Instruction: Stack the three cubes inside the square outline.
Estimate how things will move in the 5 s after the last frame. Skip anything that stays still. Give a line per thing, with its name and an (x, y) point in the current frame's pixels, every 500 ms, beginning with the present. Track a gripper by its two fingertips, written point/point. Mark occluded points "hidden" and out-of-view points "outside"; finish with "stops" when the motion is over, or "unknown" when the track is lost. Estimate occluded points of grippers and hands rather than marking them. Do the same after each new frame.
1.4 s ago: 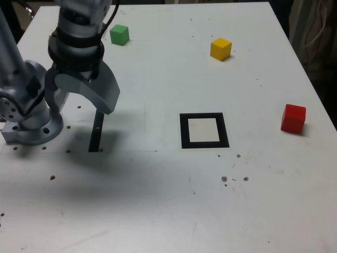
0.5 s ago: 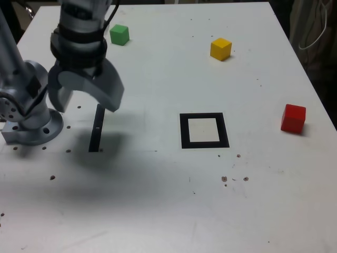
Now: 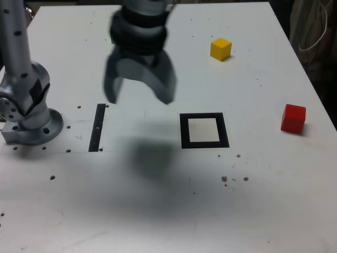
red cube: (293, 119) (293, 119) (293, 119) (293, 119) (293, 119) (293, 119) (289, 118) (287, 117) (272, 112) (238, 102) (208, 109)
gripper: (162, 110)/(115, 94) (223, 126)/(177, 107) (306, 93)/(251, 83) (322, 123)/(270, 110) (316, 129)/(271, 115) (312, 129)/(274, 118) (306, 130)/(282, 122) (292, 125)/(278, 120) (282, 117)/(272, 114) (242, 103)/(232, 101) (190, 121)/(181, 119)

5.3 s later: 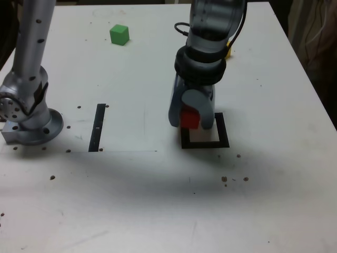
red cube: (191, 115) (196, 119) (201, 122) stops
yellow cube: (221, 49) hidden hidden (221, 49) (221, 49) (221, 49) (221, 49) (221, 49) (219, 49) (217, 47) (215, 33)
gripper: (191, 123)/(182, 121) (206, 131)/(196, 129) (234, 133)/(190, 127) (237, 90)/(189, 86) (227, 44)/(184, 35) (232, 35)/(197, 21) (233, 51)/(205, 34) (234, 63)/(209, 48) (228, 61)/(210, 51) (222, 58)/(212, 52) (220, 41)/(210, 36)

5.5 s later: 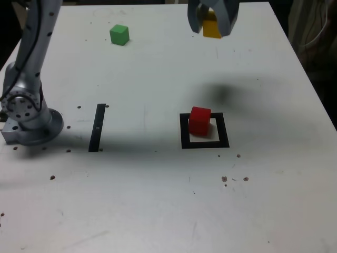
yellow cube: (213, 25) (207, 51) (200, 77) (196, 98) (198, 105) (200, 105) stops
gripper: (220, 35)/(207, 31) (212, 66)/(198, 62) (203, 88)/(188, 85) (201, 108)/(186, 104) (210, 116)/(188, 111) (234, 117)/(188, 107) (233, 90)/(184, 83) (199, 25)/(154, 23) (151, 9)/(112, 4) (132, 12)/(97, 3) (127, 27)/(95, 17)

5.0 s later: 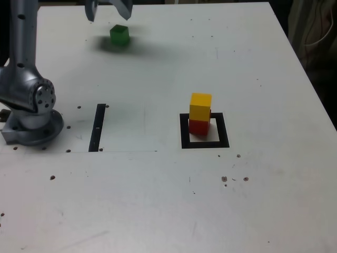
green cube: (120, 35) (120, 35) (120, 35) (119, 35) (118, 35) (124, 34) (136, 30) (149, 26) (176, 35) (196, 49) (203, 60)
gripper: (127, 27)/(95, 17) (134, 38)/(103, 29) (132, 46)/(105, 37) (131, 45)/(109, 38) (129, 44)/(110, 38) (134, 41)/(123, 39) (144, 32)/(135, 31) (154, 35)/(144, 32) (181, 40)/(172, 39) (202, 55)/(192, 54) (204, 68)/(194, 66)

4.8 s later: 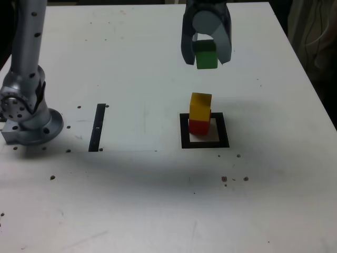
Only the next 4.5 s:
green cube: (206, 54) (199, 70) (197, 82) (197, 87) (198, 89) stops
gripper: (208, 61)/(199, 60) (201, 76)/(191, 74) (197, 89)/(187, 86) (201, 93)/(188, 89) (208, 99)/(189, 94) (231, 103)/(184, 91) (236, 85)/(185, 76) (219, 67)/(165, 60) (149, 83)/(99, 69) (120, 112)/(74, 98)

